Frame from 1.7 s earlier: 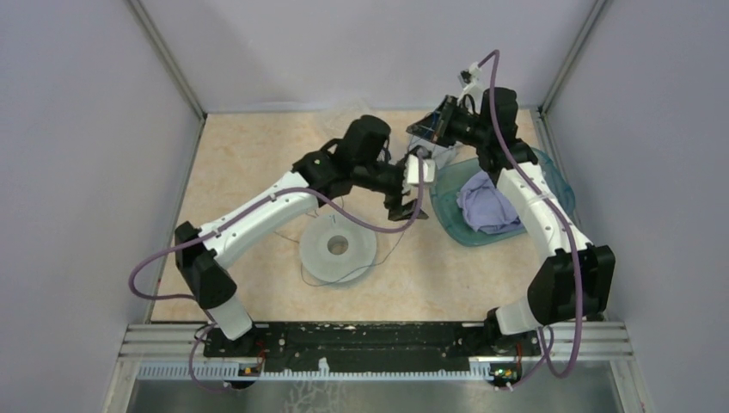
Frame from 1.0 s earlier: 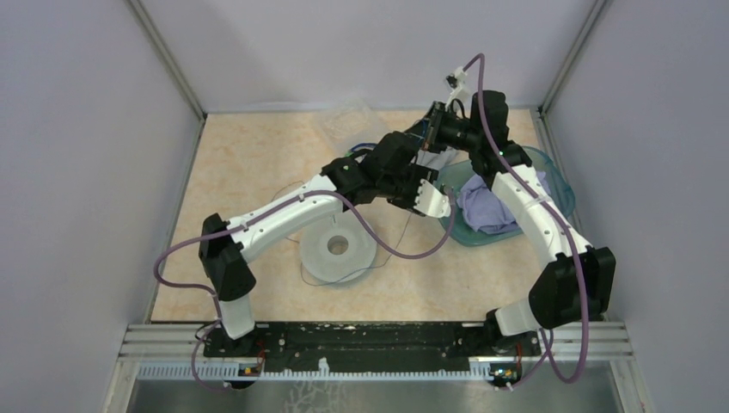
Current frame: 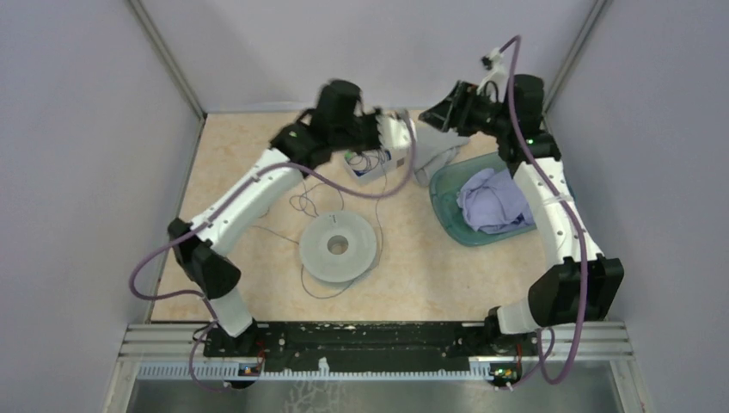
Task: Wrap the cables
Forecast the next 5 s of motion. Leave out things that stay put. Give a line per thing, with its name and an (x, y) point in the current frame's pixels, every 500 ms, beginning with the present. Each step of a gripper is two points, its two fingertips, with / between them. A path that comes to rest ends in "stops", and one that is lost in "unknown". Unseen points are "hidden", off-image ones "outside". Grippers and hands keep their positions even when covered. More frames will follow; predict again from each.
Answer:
thin blue cable: (320, 212) (297, 198) (304, 194) (319, 198) (329, 205) (327, 205) (316, 204) (296, 208) (288, 201) (282, 191) (273, 185)
robot's left gripper: (387, 130)/(387, 130) (213, 24)/(213, 24) (314, 56)/(314, 56) (390, 98)/(390, 98) (430, 128)/(430, 128) (427, 131)/(427, 131) (358, 102)/(358, 102) (262, 62)/(262, 62) (167, 23)/(167, 23) (145, 14)/(145, 14) (170, 14)/(170, 14)
robot's right gripper: (419, 117)/(435, 119) (429, 115)/(446, 112) (385, 201)/(397, 195) (378, 225)/(388, 219) (389, 199)/(400, 185) (397, 195)/(397, 195) (361, 259)/(361, 259) (295, 249)/(295, 248) (283, 177)/(283, 176) (324, 142)/(332, 137) (356, 206)/(376, 187)

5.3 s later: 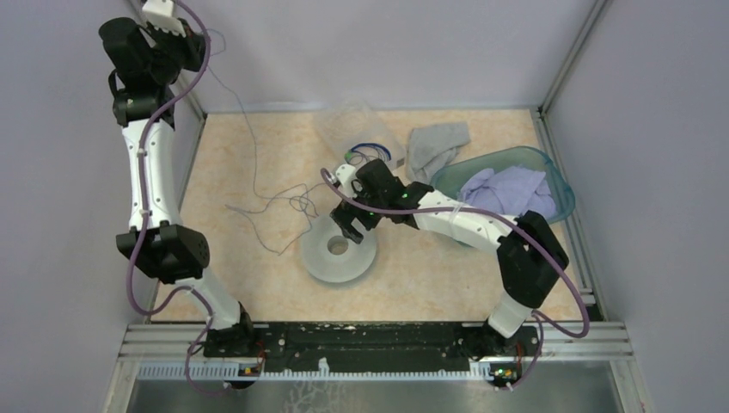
grey plastic spool: (338, 248) (338, 248) (342, 248) (348, 233) (352, 221) (356, 223) (368, 211) (367, 214) (361, 224) (363, 220) (378, 205)
thin blue cable: (272, 185) (276, 188) (281, 192) (284, 199) (288, 206) (291, 207) (292, 208) (294, 210) stops
robot's left gripper: (208, 36)/(208, 36) (244, 55)/(244, 55) (269, 73)/(269, 73) (272, 82)/(272, 82) (299, 106)/(299, 106) (310, 128)/(310, 128) (311, 126)/(311, 126) (318, 143)/(318, 143) (328, 163)/(328, 163) (326, 154)/(326, 154) (331, 156)/(331, 156)
robot's right gripper: (345, 233)/(363, 208) (344, 242)/(361, 216) (346, 237)/(359, 216) (384, 191)/(401, 169) (358, 206)/(370, 195) (358, 217)/(371, 208) (376, 187)/(393, 168) (358, 220)/(370, 209) (356, 230)/(367, 231) (368, 209)/(381, 201) (383, 183)/(398, 159)

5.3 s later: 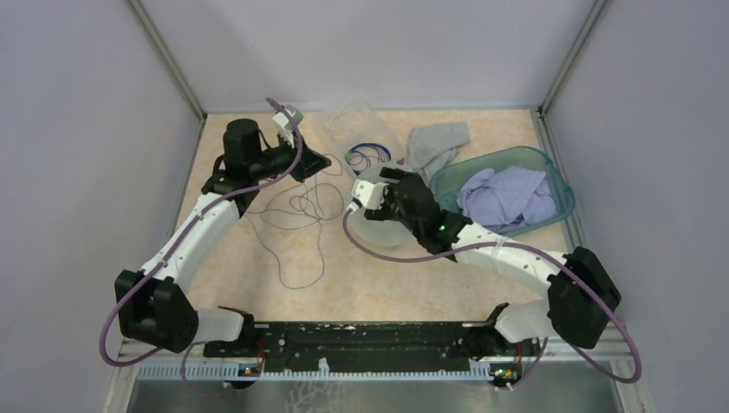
thin blue cable: (297, 214) (297, 214) (297, 213) (297, 213) (296, 213) (295, 213) (294, 212) (295, 213) (295, 214) (301, 218) (308, 225)
robot's left gripper: (331, 161)/(331, 161) (325, 156)/(325, 156) (323, 153)/(323, 153) (322, 153)/(322, 153) (320, 152)/(320, 152) (316, 148)/(316, 148) (313, 146)/(313, 146) (316, 148)/(316, 148) (318, 154)/(318, 154) (346, 175)/(346, 175) (371, 185)/(371, 185)
robot's right gripper: (386, 194)/(396, 169) (377, 196)/(380, 177) (375, 209)/(375, 193) (374, 214)/(376, 194) (364, 225)/(366, 202) (342, 224)/(353, 191) (371, 194)/(388, 168) (390, 195)/(406, 176) (390, 197)/(394, 193) stops

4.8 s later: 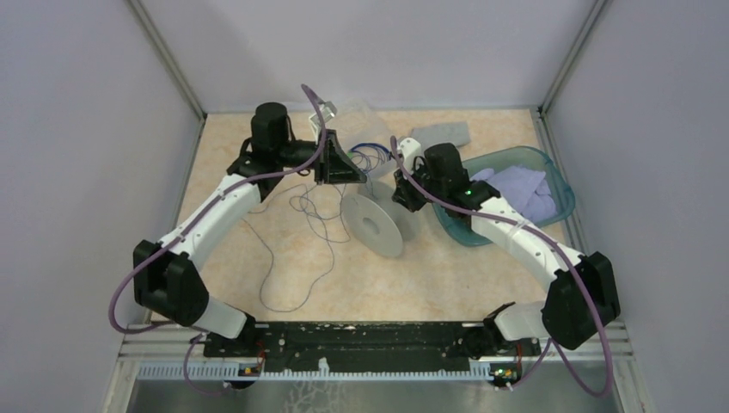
grey plastic spool: (380, 218) (382, 219) (384, 218) (384, 218) (385, 219) (387, 221) (390, 220) (400, 208) (404, 202) (407, 199) (412, 199)
robot's left gripper: (366, 179)/(366, 179) (377, 182)/(377, 182) (377, 189)/(377, 189) (380, 187)/(380, 187) (380, 181)/(380, 181) (380, 182)/(380, 182) (380, 181)/(380, 181) (386, 163)/(386, 163) (391, 162)/(391, 162) (396, 163)/(396, 163) (408, 161)/(408, 161)
robot's right gripper: (394, 197)/(394, 196) (393, 199)/(393, 198) (392, 197)/(394, 196) (392, 195)/(397, 190) (396, 205)/(408, 191) (395, 209)/(402, 201) (400, 202)/(401, 201) (412, 190)/(413, 190) (421, 181)/(421, 181) stops

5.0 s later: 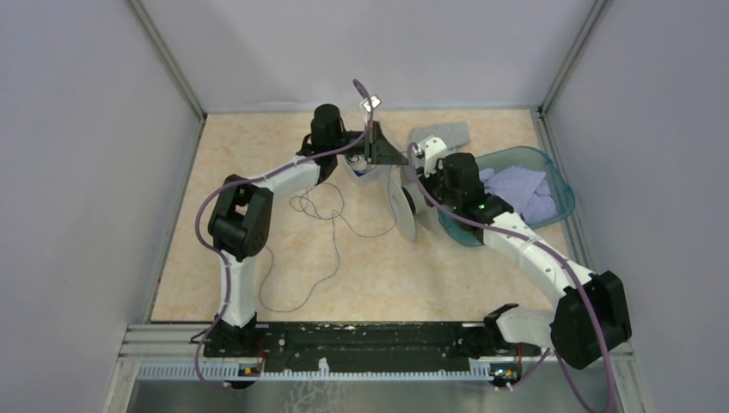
grey plastic spool: (412, 199) (415, 202) (418, 209) (419, 211) (420, 212) (420, 212) (419, 211) (418, 211) (420, 213) (420, 210) (420, 206)
robot's left gripper: (408, 162)/(408, 162) (409, 161)/(409, 161) (411, 171)/(411, 171) (411, 171)/(411, 171) (411, 176)/(411, 176) (403, 176)/(403, 176) (391, 175)/(391, 175) (394, 174)/(394, 174) (395, 170)/(395, 170) (406, 170)/(406, 170) (408, 171)/(408, 171)
robot's right gripper: (421, 185)/(427, 181) (416, 191)/(425, 184) (416, 186)/(423, 182) (420, 183)/(423, 182) (422, 181)/(423, 181) (420, 182)/(421, 181) (419, 183)/(420, 182) (419, 183)/(421, 181) (433, 198)/(442, 191) (433, 191)/(433, 191) (430, 187)/(430, 187)

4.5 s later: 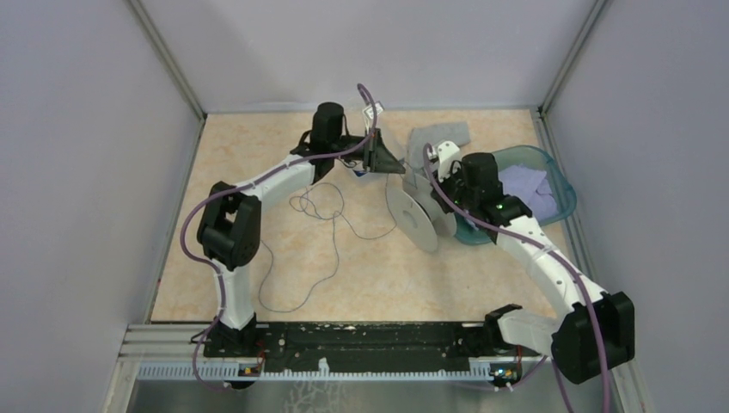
grey plastic spool: (420, 210) (420, 206) (419, 202) (415, 196) (410, 192) (408, 194) (411, 204) (403, 193) stops
robot's left gripper: (405, 170)/(405, 170) (408, 172)/(408, 172) (411, 172)/(411, 172) (409, 162)/(409, 162) (398, 158)/(398, 158) (394, 152)/(394, 152) (389, 152)/(389, 152) (383, 158)/(383, 158) (381, 160)/(381, 160) (384, 148)/(384, 148) (385, 151)/(385, 151)
robot's right gripper: (433, 193)/(434, 192) (430, 187)/(430, 187) (431, 183)/(431, 183) (422, 176)/(423, 176) (410, 180)/(429, 171) (418, 182)/(432, 173) (419, 183)/(420, 182) (407, 168)/(408, 167) (403, 173)/(416, 155) (406, 172)/(419, 148) (390, 175)/(397, 161)

